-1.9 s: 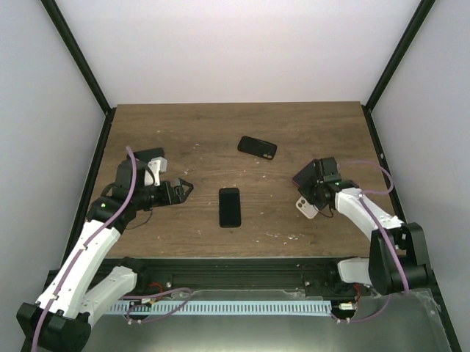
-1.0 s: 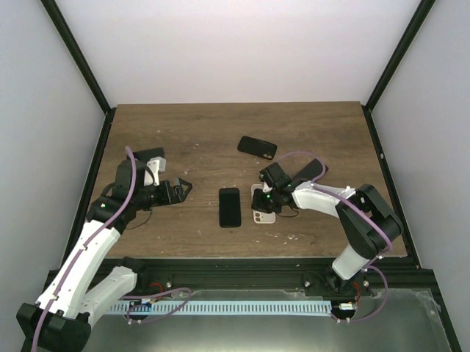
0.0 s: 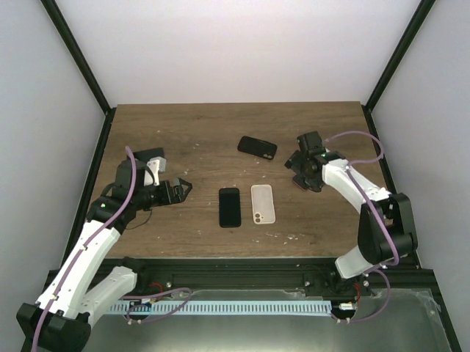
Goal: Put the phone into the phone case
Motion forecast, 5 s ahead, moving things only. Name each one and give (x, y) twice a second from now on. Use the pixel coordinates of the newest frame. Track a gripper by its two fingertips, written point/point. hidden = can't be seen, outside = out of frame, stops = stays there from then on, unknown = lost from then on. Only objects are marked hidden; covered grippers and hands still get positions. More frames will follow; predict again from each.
black phone with purple edge: (311, 175) (311, 175) (311, 175) (311, 175) (310, 174) (303, 184) (298, 193) (281, 194) (266, 200) stops
robot's right gripper: (292, 165)/(313, 182) (307, 168)/(324, 186) (307, 163)/(323, 180) (306, 164)/(323, 179) (304, 167)/(320, 178) (294, 177)/(313, 185) (288, 189)/(307, 193) (272, 190)/(292, 191) (251, 196)/(270, 195) stops

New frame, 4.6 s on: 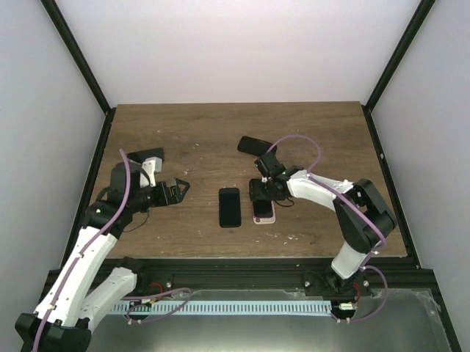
robot's left gripper: (166, 188)/(189, 185) (166, 188)/(188, 185) (167, 188)/(189, 185) (179, 191)/(197, 188) (189, 190)/(206, 187) (201, 193)/(214, 188) (223, 195)/(233, 191) (237, 196)/(244, 193) (242, 193)/(247, 191) stops
robot's right gripper: (250, 195)/(269, 194) (252, 197)/(271, 197) (250, 200)/(274, 200) (256, 194)/(279, 197) (258, 191)/(280, 195) (253, 193)/(268, 196) (260, 201)/(269, 203) (261, 209)/(267, 211) (263, 204)/(269, 206) (260, 201)/(265, 202) (259, 200)/(265, 201)

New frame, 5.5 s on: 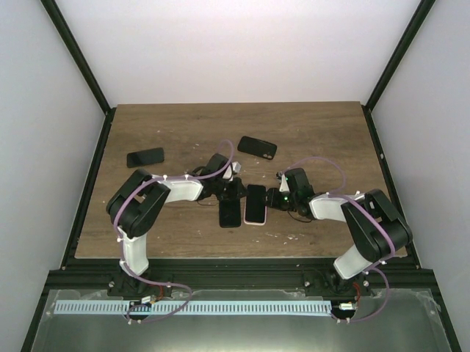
robot's left gripper: (247, 193)/(248, 193) (243, 190)/(250, 189) (245, 192)/(246, 192) (245, 194)/(248, 193) (245, 199)/(248, 199) (244, 204)/(245, 203) (242, 207)/(244, 207) (241, 209)/(244, 208) (241, 210)/(243, 209) stops
robot's right gripper: (261, 198)/(267, 200) (263, 193)/(269, 195) (261, 191)/(264, 192) (261, 189)/(268, 191) (263, 198)/(272, 201) (256, 197)/(264, 201) (256, 199)/(262, 205) (255, 198)/(260, 203) (255, 201)/(259, 204) (254, 199)/(257, 202) (249, 208)/(252, 211)

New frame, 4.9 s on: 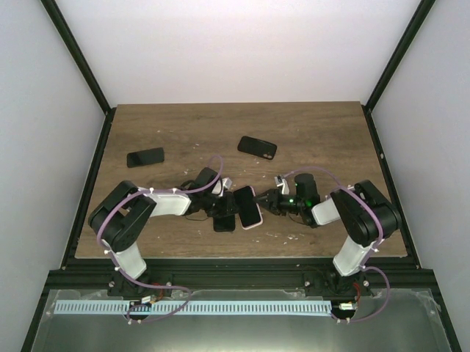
pink phone case: (248, 208) (249, 208) (247, 204) (245, 193) (242, 185) (241, 183) (240, 186) (239, 192) (238, 199) stops
black phone with purple edge: (248, 207) (248, 207) (246, 204) (244, 192) (241, 184) (240, 183) (239, 186) (239, 192) (238, 199) stops
robot's left gripper: (238, 211)/(240, 210) (239, 211)/(241, 210) (234, 208)/(243, 205) (217, 183)/(227, 179) (225, 193)/(230, 190) (233, 195)/(234, 194) (232, 195)/(233, 195) (225, 187)/(227, 187) stops
robot's right gripper: (253, 200)/(256, 203) (249, 211)/(252, 214) (249, 209)/(250, 210) (248, 198)/(249, 198) (245, 189)/(245, 190) (243, 187)/(243, 188) (243, 188)/(243, 189) (244, 199)/(243, 198) (242, 208)/(241, 207) (242, 210)/(240, 208) (238, 205)/(238, 204)

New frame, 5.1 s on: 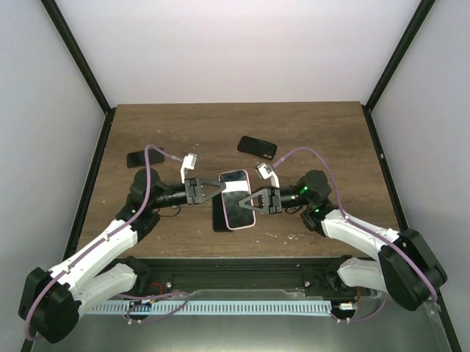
pink phone case: (237, 199) (238, 200) (237, 202) (236, 198) (236, 184) (237, 180) (239, 193) (242, 202) (242, 198) (242, 199) (242, 203)
black phone with purple edge: (237, 199) (238, 200) (237, 202) (236, 198) (236, 184) (237, 180) (239, 193) (242, 202) (242, 198) (242, 199) (242, 203)
robot's left gripper: (225, 187)/(226, 186) (225, 186)/(224, 186) (224, 185)/(224, 185) (223, 186)/(224, 186) (224, 197)/(225, 196) (226, 198)/(227, 198) (223, 189)/(225, 188) (227, 179)/(227, 179) (227, 180)/(230, 177) (230, 180)/(230, 180) (232, 187)/(233, 187)
robot's right gripper: (239, 204)/(238, 203) (240, 204)/(239, 203) (239, 207)/(238, 205) (237, 203)/(236, 203) (236, 184)/(236, 183) (235, 181)/(236, 180) (237, 197)/(237, 195) (240, 204)/(239, 203) (239, 198)/(239, 197) (239, 192)/(239, 191) (243, 192)/(245, 191)

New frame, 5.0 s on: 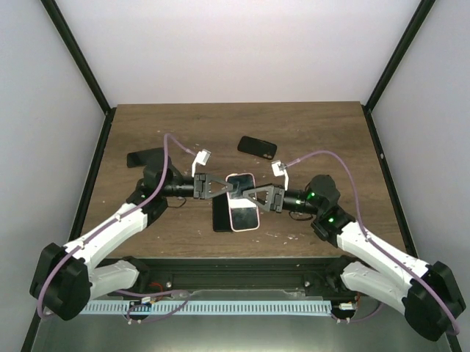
pink phone case: (242, 202) (241, 208) (240, 209) (240, 211) (240, 204) (241, 213) (240, 218) (236, 220) (234, 217) (241, 205) (250, 205)
black phone with purple edge: (242, 202) (241, 208) (240, 209) (240, 211) (240, 204) (241, 213) (240, 218) (236, 220) (234, 217) (241, 205) (250, 205)
robot's left gripper: (232, 187)/(233, 187) (232, 192)/(232, 192) (232, 194)/(232, 194) (232, 194)/(232, 194) (231, 188)/(231, 188) (227, 180)/(228, 183) (227, 191)/(229, 195) (228, 194)/(229, 195) (223, 186)/(229, 191) (195, 177)/(217, 179) (183, 186)/(207, 186)
robot's right gripper: (243, 194)/(245, 192) (245, 189)/(246, 189) (246, 191)/(249, 191) (246, 192)/(248, 191) (242, 206)/(243, 205) (243, 215)/(243, 215) (243, 221)/(243, 220) (239, 223)/(238, 222) (237, 219)/(237, 218) (242, 204)/(244, 204) (249, 205)/(252, 206)

